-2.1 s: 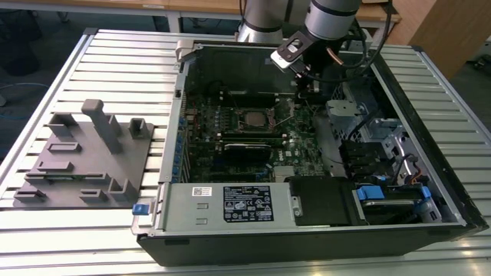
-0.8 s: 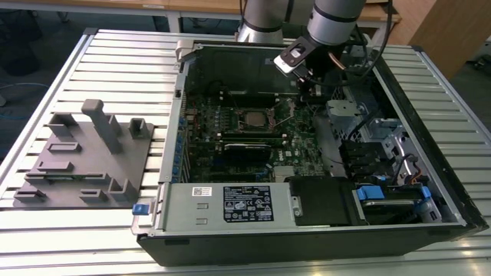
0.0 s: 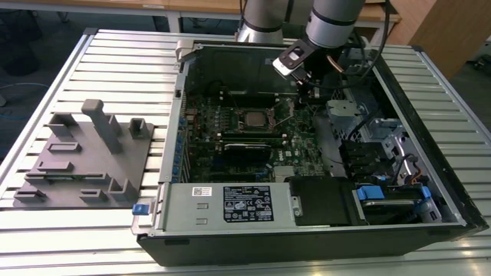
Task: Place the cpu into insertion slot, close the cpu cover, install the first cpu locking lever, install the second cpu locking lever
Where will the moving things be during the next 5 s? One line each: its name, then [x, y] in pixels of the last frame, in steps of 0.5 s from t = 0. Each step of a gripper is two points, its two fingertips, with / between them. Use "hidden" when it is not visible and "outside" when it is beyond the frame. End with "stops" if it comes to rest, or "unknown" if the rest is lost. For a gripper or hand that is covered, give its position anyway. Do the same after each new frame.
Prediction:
metal CPU locking lever: [287, 116] [285, 113] [276, 110] [269, 111] [261, 116] [258, 121] stops
gripper: [298, 111]/[298, 111] [294, 112]/[294, 111] [287, 112]/[287, 111] [279, 112]/[279, 111] [271, 112]/[271, 111] [270, 112]/[270, 111] [269, 112]/[269, 112] stops

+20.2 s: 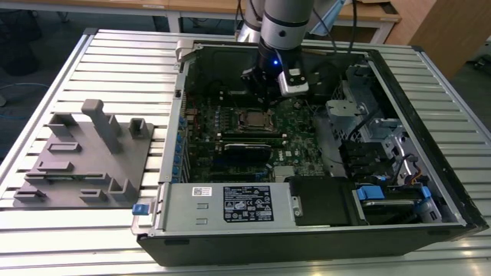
gripper: [265, 114]/[265, 114] [265, 114]/[265, 114] [265, 115]/[265, 115] [265, 115]/[265, 115] [265, 115]/[265, 115] [264, 115]/[264, 115] [264, 116]/[264, 116] [261, 117]/[261, 117] [256, 118]/[256, 118] [251, 118]/[251, 118] [248, 120]/[248, 120]

